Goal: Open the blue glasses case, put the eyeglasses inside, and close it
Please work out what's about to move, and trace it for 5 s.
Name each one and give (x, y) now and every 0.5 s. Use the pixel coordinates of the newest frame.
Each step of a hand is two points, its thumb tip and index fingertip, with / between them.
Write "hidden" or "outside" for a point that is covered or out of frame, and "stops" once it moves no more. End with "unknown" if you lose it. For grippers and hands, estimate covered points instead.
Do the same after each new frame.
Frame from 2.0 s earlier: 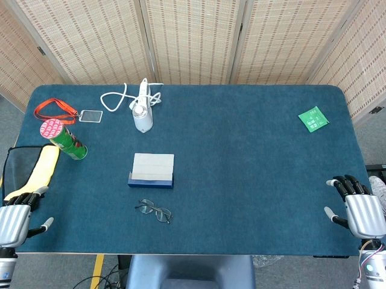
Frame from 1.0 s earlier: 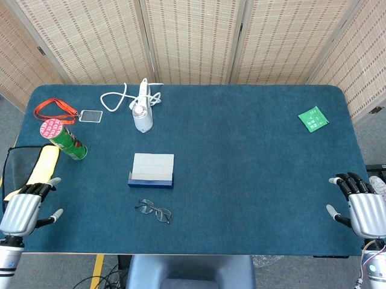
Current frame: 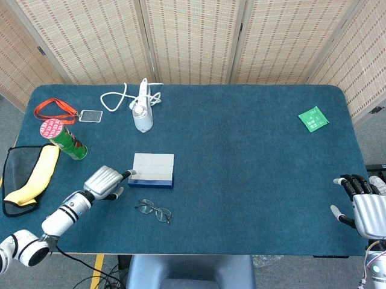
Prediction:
blue glasses case: (151, 171) (145, 172) (127, 178) (128, 183) (128, 183) (114, 181) (104, 180) (104, 181) (107, 184) (128, 191) (138, 190)
thin-framed eyeglasses: (154, 211) (154, 211) (154, 211) (154, 211) (154, 211) (154, 211) (154, 211) (154, 211) (154, 211) (166, 214) (169, 214)
left robot hand: (122, 189)/(134, 172) (114, 188)/(124, 173) (101, 202)/(110, 188) (127, 199)/(138, 185) (136, 198)/(148, 186) (129, 188)/(139, 177) (108, 186)/(116, 172) (95, 197)/(105, 181) (104, 207)/(113, 191) (135, 200)/(144, 187) (142, 185)/(151, 172)
right robot hand: (332, 207)/(335, 181) (334, 207)/(337, 181) (331, 207)/(334, 180) (335, 208)/(339, 181) (338, 209)/(342, 183) (339, 210)/(343, 183) (337, 209)/(341, 182) (335, 208)/(339, 182) (338, 210)/(342, 183) (344, 211)/(349, 184) (346, 211)/(350, 184)

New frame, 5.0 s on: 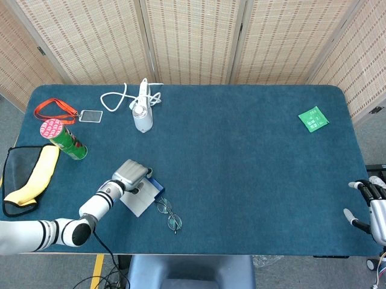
blue glasses case: (138, 190) (138, 190) (138, 187) (138, 182) (139, 183) (140, 186) stops
left robot hand: (142, 185)/(151, 172) (139, 191)/(154, 169) (144, 181)/(156, 159) (139, 173)/(146, 150) (128, 176)/(134, 155) (129, 182)/(138, 160) (145, 202)/(158, 182) (162, 224)/(177, 207) (166, 221)/(182, 207) (165, 219)/(179, 207) (164, 217)/(176, 207)

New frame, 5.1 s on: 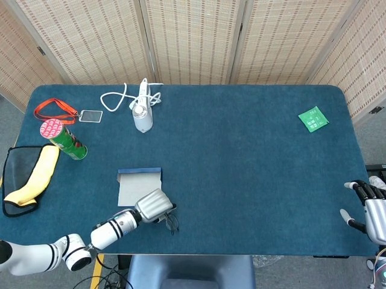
thin-framed eyeglasses: (168, 216) (152, 202) (142, 195) (141, 193) (143, 191) (147, 187) (147, 185) (146, 181) (144, 180) stops
left robot hand: (164, 217)/(176, 207) (149, 204)/(159, 191) (137, 197)/(146, 180) (137, 195)/(151, 171) (142, 196)/(157, 171) (144, 189)/(158, 165) (144, 189)/(158, 162) (145, 182)/(157, 155) (140, 181)/(152, 151) (134, 180)/(148, 146) (140, 180)/(152, 148)

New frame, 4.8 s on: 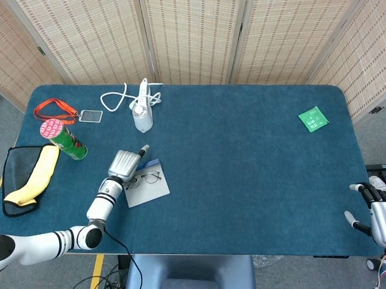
blue glasses case: (144, 183) (144, 183) (144, 183) (142, 183) (142, 183) (142, 183) (142, 183) (142, 182) (142, 181) (143, 177) (144, 170)
thin-framed eyeglasses: (143, 179) (143, 179) (138, 175) (138, 175) (138, 175) (138, 175) (138, 174) (138, 174) (138, 173) (139, 169) (142, 163)
left robot hand: (134, 180)/(148, 146) (143, 179)/(155, 148) (133, 176)/(144, 144) (131, 179)/(144, 146) (134, 189)/(148, 158) (132, 207)/(148, 174) (133, 209)/(148, 180) (134, 208)/(147, 178) (133, 206)/(145, 176) (131, 200)/(142, 171) (130, 189)/(139, 164)
right robot hand: (346, 213)/(351, 187) (348, 213)/(352, 187) (349, 214)/(353, 188) (347, 213)/(352, 187) (344, 210)/(349, 184) (342, 207)/(346, 181) (341, 208)/(345, 181) (341, 208)/(345, 182) (342, 209)/(346, 182) stops

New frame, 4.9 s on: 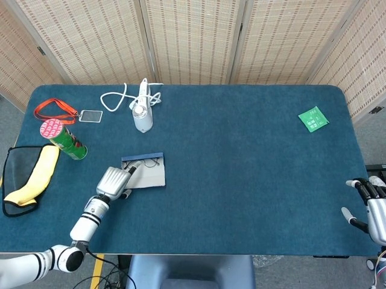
blue glasses case: (144, 171) (144, 167) (143, 167) (124, 176) (115, 169) (107, 160) (98, 154) (94, 153) stops
thin-framed eyeglasses: (142, 163) (142, 163) (142, 164) (124, 175) (115, 168) hidden hidden hidden hidden hidden hidden
left robot hand: (130, 191)/(140, 163) (131, 183)/(133, 171) (130, 183)/(132, 172) (109, 190)/(112, 178) (106, 180)/(106, 168) (101, 172)/(99, 158) (91, 165)/(90, 149) (84, 165)/(82, 142) (91, 165)/(89, 139) (105, 158)/(105, 136) (103, 154)/(102, 134)

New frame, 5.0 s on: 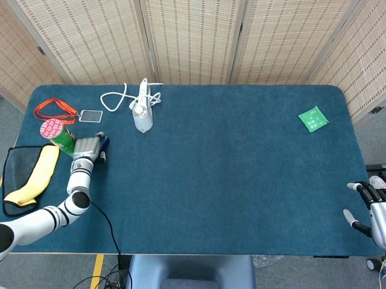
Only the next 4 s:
blue glasses case: (93, 154) (95, 154) (99, 156) (105, 164) (105, 170) (105, 171) (105, 172) stops
left robot hand: (103, 154)/(102, 134) (99, 156)/(97, 135) (103, 161)/(102, 140) (111, 172)/(115, 150) (109, 179)/(115, 158) (106, 182)/(112, 158) (106, 181)/(109, 157) (98, 185)/(100, 156) (85, 188)/(83, 161)

